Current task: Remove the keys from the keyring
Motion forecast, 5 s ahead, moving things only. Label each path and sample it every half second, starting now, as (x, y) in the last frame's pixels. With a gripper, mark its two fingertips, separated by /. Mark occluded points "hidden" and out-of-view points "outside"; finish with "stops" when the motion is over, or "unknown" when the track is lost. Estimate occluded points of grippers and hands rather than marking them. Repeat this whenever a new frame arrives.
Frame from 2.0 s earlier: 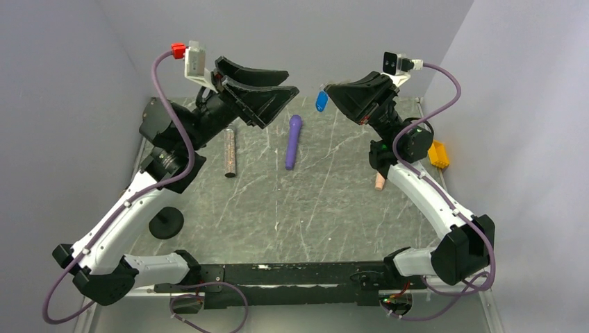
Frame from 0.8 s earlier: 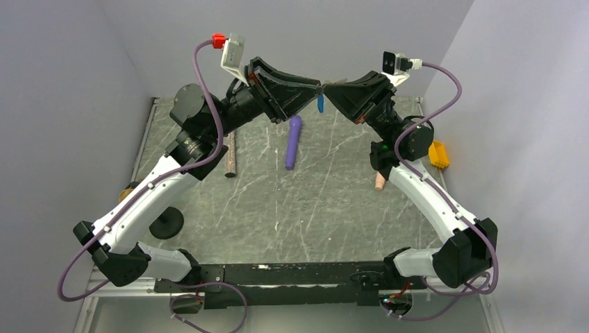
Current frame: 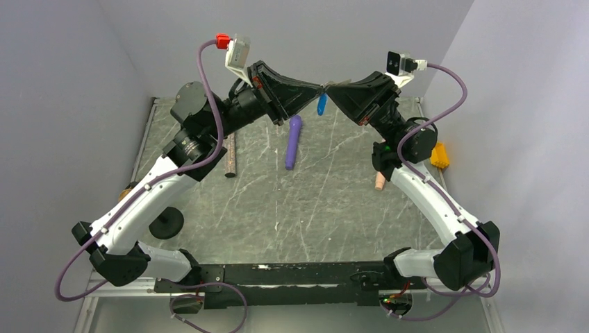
blue key tag with ring: (322, 103) (322, 112) (313, 128) (307, 143) (302, 160) (299, 169) (295, 160) (294, 127) (295, 109) (292, 112) (291, 114)
small metal key: (338, 84) (335, 93) (326, 110) (318, 126) (312, 143) (307, 153) (304, 144) (305, 109) (307, 90) (305, 94) (304, 94)
robot's left gripper: (323, 89)/(323, 89) (321, 98)/(321, 98) (312, 118)/(312, 118) (307, 133)/(307, 133) (301, 155)/(301, 155) (297, 161)/(300, 164) (261, 130)/(276, 151) (238, 110)/(254, 128) (256, 100)/(267, 112) (286, 99)/(294, 108) (286, 98)/(289, 103)
robot's right gripper: (326, 86)/(326, 86) (323, 96)/(323, 96) (313, 117)/(313, 117) (306, 130)/(306, 130) (301, 152)/(301, 152) (300, 160)/(300, 160) (296, 150)/(296, 150) (297, 106)/(297, 106) (297, 94)/(296, 94) (293, 98)/(293, 97) (292, 98)/(292, 98)

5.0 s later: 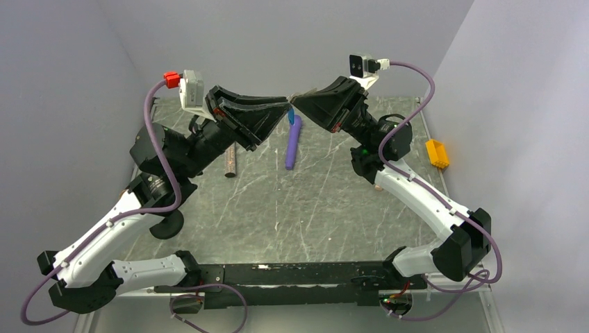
blue key tag with ring: (291, 114) (295, 114) (294, 122) (290, 132) (283, 150) (279, 172) (282, 185) (289, 182) (286, 158) (290, 144) (297, 136)
small metal key: (304, 94) (306, 94) (306, 102) (304, 113) (298, 132) (293, 157) (293, 170) (293, 166) (295, 140) (301, 124) (306, 116)
robot's left gripper: (286, 98)/(289, 103) (292, 100)/(294, 103) (293, 102)/(293, 102) (292, 117)/(292, 117) (286, 141)/(286, 141) (284, 165)/(284, 165) (286, 183)/(286, 183) (270, 147)/(283, 170) (216, 112)/(235, 140) (249, 108)/(260, 131) (277, 102)/(283, 119)
robot's right gripper: (292, 98)/(292, 98) (293, 99)/(292, 99) (295, 99)/(295, 99) (293, 114)/(293, 114) (287, 137)/(287, 137) (285, 161)/(285, 161) (288, 179)/(288, 179) (286, 173)/(286, 173) (287, 148)/(287, 148) (295, 124)/(295, 124) (299, 120)/(299, 120)

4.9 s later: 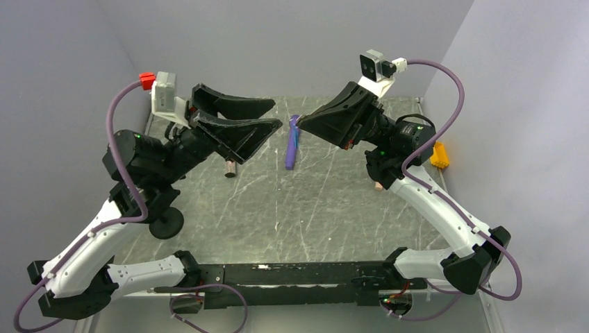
blue key tag with ring: (297, 136) (296, 134) (296, 136) (295, 134) (295, 132) (297, 129) (300, 133) (293, 143) (289, 154) (287, 164) (281, 181)
small metal key: (306, 116) (307, 115) (307, 113) (307, 113) (307, 113) (308, 113) (310, 115) (307, 128) (304, 142) (301, 156) (300, 172)
robot's left gripper: (273, 101)/(280, 119) (287, 110)/(290, 122) (299, 115)/(300, 118) (285, 114)/(286, 122) (290, 115)/(291, 122) (297, 118)/(297, 120) (297, 122)/(297, 122) (292, 138)/(292, 138) (287, 147)/(287, 147) (292, 155)/(292, 155) (288, 172)/(288, 172)
robot's right gripper: (299, 120)/(299, 120) (298, 118)/(298, 118) (297, 117)/(297, 117) (298, 117)/(297, 117) (299, 117)/(299, 116) (299, 117)/(299, 117) (301, 119)/(301, 118) (296, 133)/(296, 132) (292, 148)/(292, 148) (291, 159)/(291, 159) (297, 176)/(297, 176)

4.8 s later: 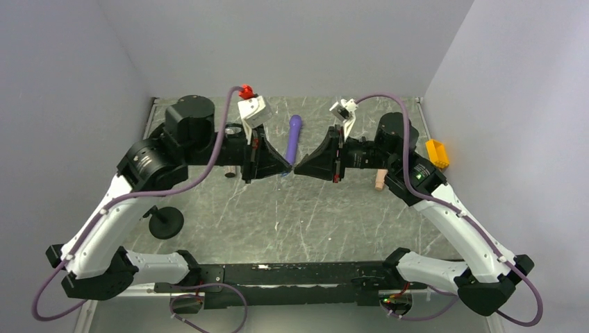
blue key tag with ring: (285, 173) (275, 192) (266, 197) (258, 195) (256, 196) (260, 201) stops
small metal key: (300, 165) (300, 180) (301, 185) (302, 185) (301, 186) (297, 188) (296, 193) (298, 201) stops
robot's left gripper: (291, 167)/(291, 167) (283, 186)/(283, 186) (269, 191)/(269, 191) (264, 189)/(264, 189) (247, 178)/(272, 179) (225, 165)/(253, 166) (206, 182)/(234, 184) (199, 196)/(226, 199) (198, 197)/(225, 198) (198, 197)/(225, 198) (187, 182)/(216, 183)
robot's right gripper: (295, 169)/(295, 169) (298, 185)/(298, 185) (299, 186)/(299, 186) (299, 186)/(299, 186) (298, 186)/(298, 186) (294, 188)/(294, 188) (293, 197)/(293, 197) (297, 205)/(297, 205) (297, 201)/(304, 199) (296, 192)/(306, 189) (298, 192)/(316, 184)

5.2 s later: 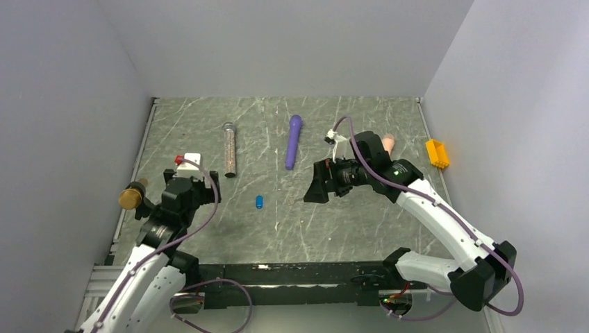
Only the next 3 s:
robot's left gripper: (187, 181)/(216, 182) (177, 170)/(204, 168) (180, 163)/(206, 163) stops
robot's right gripper: (304, 198)/(322, 190) (312, 198)/(330, 189) (324, 194)/(346, 186) (346, 171)/(373, 170) (367, 165)/(393, 167) (376, 162)/(401, 165) (375, 161)/(400, 163)

